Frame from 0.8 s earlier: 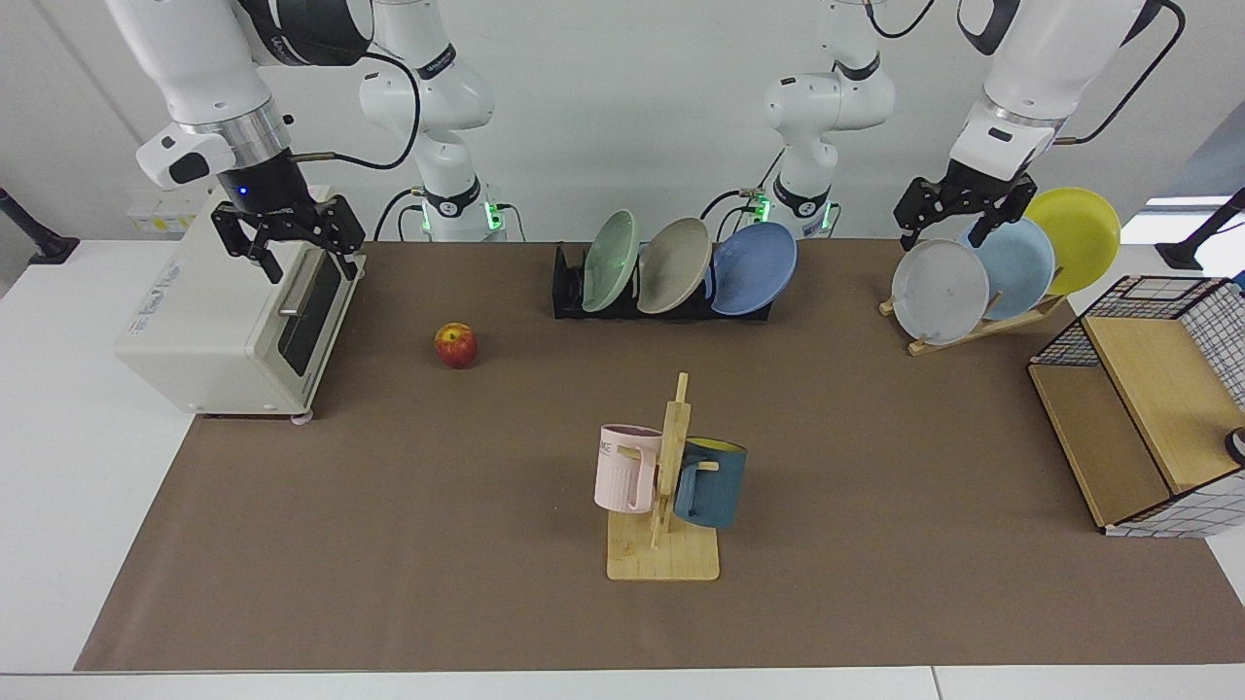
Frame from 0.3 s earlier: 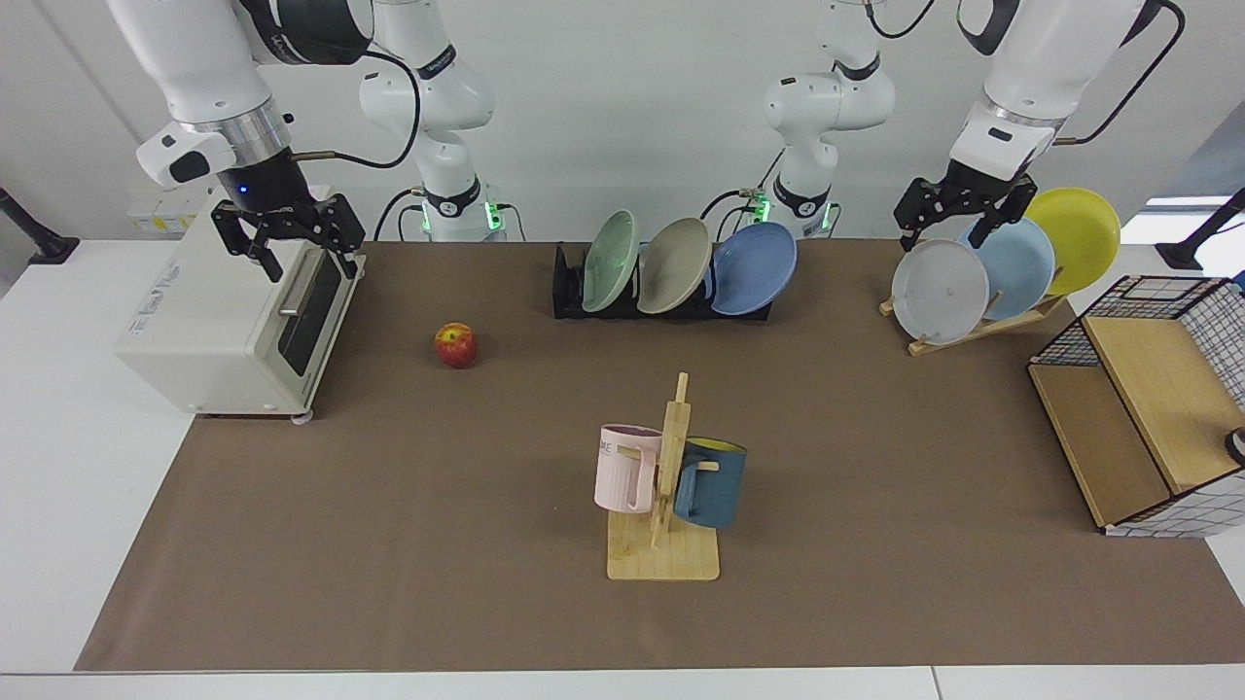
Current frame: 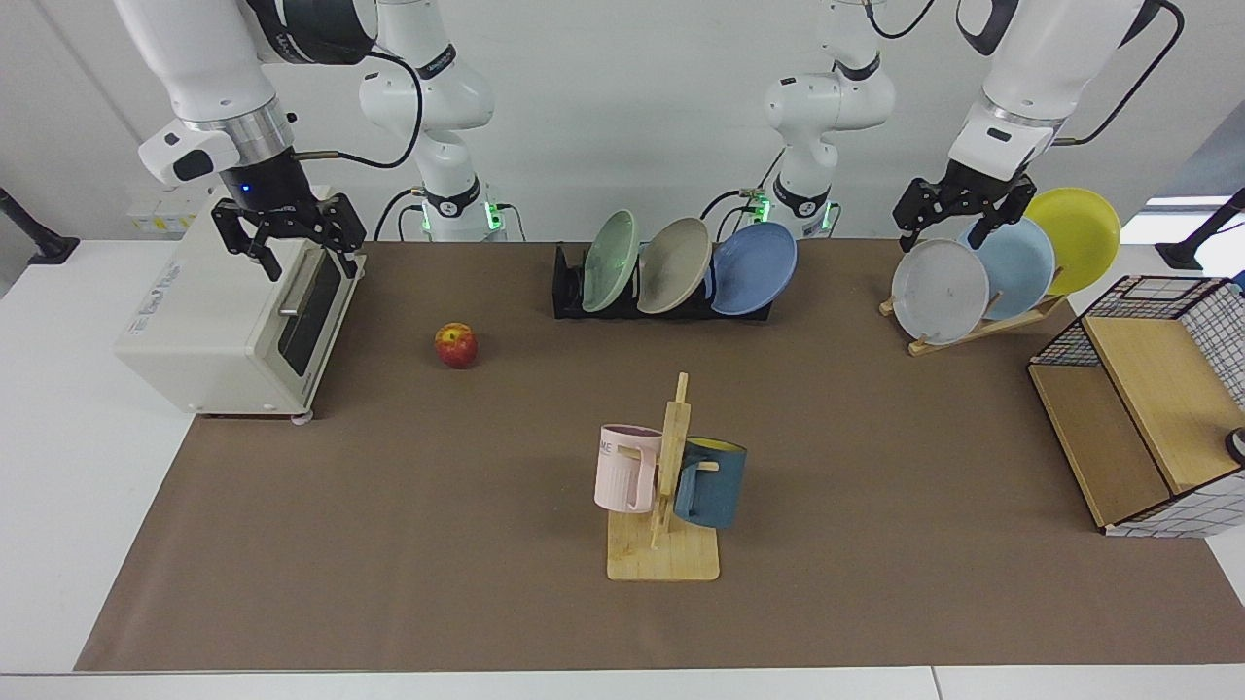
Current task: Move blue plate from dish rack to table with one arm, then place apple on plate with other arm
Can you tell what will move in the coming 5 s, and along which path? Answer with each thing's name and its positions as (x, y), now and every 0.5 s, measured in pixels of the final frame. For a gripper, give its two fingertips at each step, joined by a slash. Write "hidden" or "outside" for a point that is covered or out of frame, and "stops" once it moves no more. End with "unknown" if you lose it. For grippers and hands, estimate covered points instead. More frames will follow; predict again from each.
blue plate: (753, 268) (753, 268) (753, 268) (753, 268) (753, 268) (753, 268) (751, 270) (765, 273) (786, 304) (726, 343) (653, 376)
red apple: (455, 344) (455, 344) (455, 344) (455, 344) (455, 344) (455, 344) (455, 344) (455, 347) (455, 349) (445, 349) (423, 337)
left gripper: (274, 280)/(354, 274) (280, 282)/(358, 278) (332, 301)/(400, 305) (386, 328)/(451, 330) (402, 342)/(463, 344) (414, 347)/(473, 351) (424, 353)/(476, 355) (432, 355)/(479, 357) (434, 357)/(480, 359) (424, 356)/(472, 358) (398, 343)/(452, 346)
right gripper: (906, 247)/(975, 245) (906, 249)/(975, 247) (870, 251)/(940, 247) (787, 255)/(849, 247) (790, 268)/(848, 255) (777, 273)/(820, 265) (785, 261)/(801, 258) (796, 248)/(806, 246) (820, 270)/(830, 268) (768, 315)/(776, 316) (694, 355)/(702, 359)

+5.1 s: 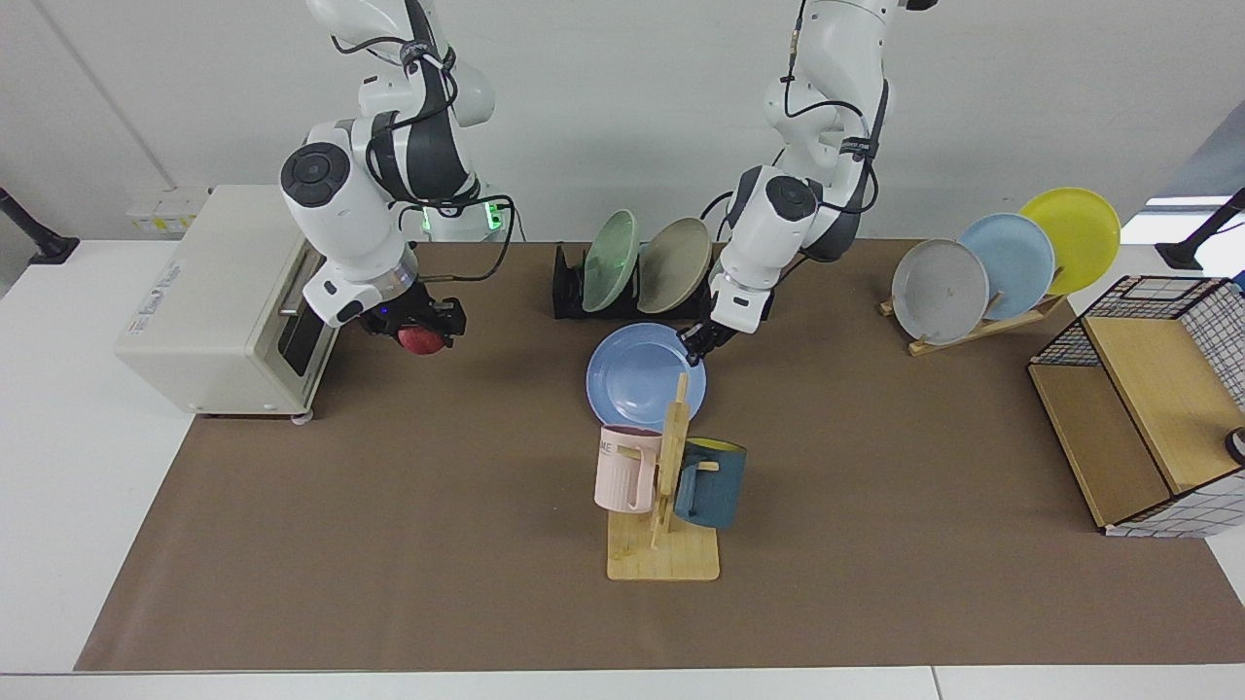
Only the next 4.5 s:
red apple: (420, 334) (424, 334) (474, 331) (584, 331) (621, 353) (645, 370) stops
left gripper: (395, 340)/(449, 344) (399, 340)/(453, 344) (449, 338)/(501, 338) (563, 340)/(609, 338) (600, 363)/(645, 362) (620, 378)/(670, 378) (604, 377)/(663, 377) (504, 363)/(571, 362) (372, 344)/(443, 341) (317, 300)/(392, 297)
right gripper: (687, 360)/(694, 364) (685, 362)/(693, 366) (725, 362)/(777, 350) (849, 300)/(911, 294) (880, 284)/(946, 281) (899, 274)/(967, 272) stops

